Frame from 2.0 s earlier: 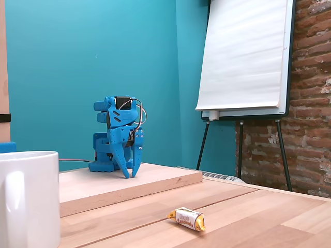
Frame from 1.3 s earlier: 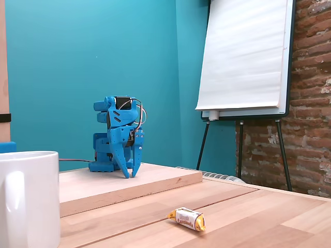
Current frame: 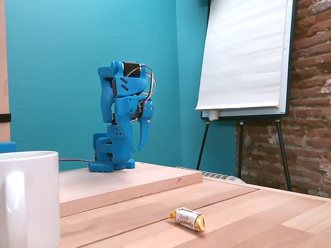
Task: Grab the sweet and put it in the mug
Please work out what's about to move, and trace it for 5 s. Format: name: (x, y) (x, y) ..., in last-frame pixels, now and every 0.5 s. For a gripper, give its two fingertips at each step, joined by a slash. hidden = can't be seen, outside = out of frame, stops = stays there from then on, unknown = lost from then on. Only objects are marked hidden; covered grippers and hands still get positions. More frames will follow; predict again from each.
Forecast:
yellow and white wrapped sweet: (187, 219) (187, 219) (187, 219) (187, 219) (187, 219) (187, 219) (187, 219) (187, 219) (187, 219) (187, 220) (187, 207)
blue robot gripper: (134, 151)/(139, 150) (144, 154)/(150, 153) (155, 165)/(161, 164) (163, 179)/(170, 177) (159, 187)/(166, 185) (161, 197)/(175, 195) (181, 187)/(200, 186) (182, 197)/(204, 195) (179, 213)/(202, 209) (176, 228)/(200, 222) (178, 215)/(199, 211)

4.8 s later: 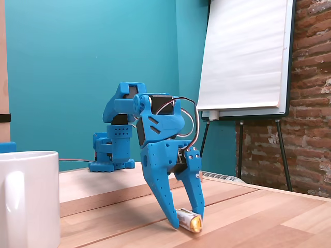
yellow and white wrapped sweet: (187, 220) (186, 187) (168, 130) (76, 101) (10, 92) (1, 104) hidden hidden hidden hidden hidden
blue robot gripper: (177, 228)/(199, 223) (179, 196)/(199, 191) (160, 136)/(180, 133) (72, 107)/(88, 105) (9, 94)/(19, 94) (0, 104)/(4, 106) (0, 120)/(10, 120) (18, 123)/(29, 122) (91, 127)/(99, 125) (136, 150)/(143, 148) (143, 171)/(148, 169)

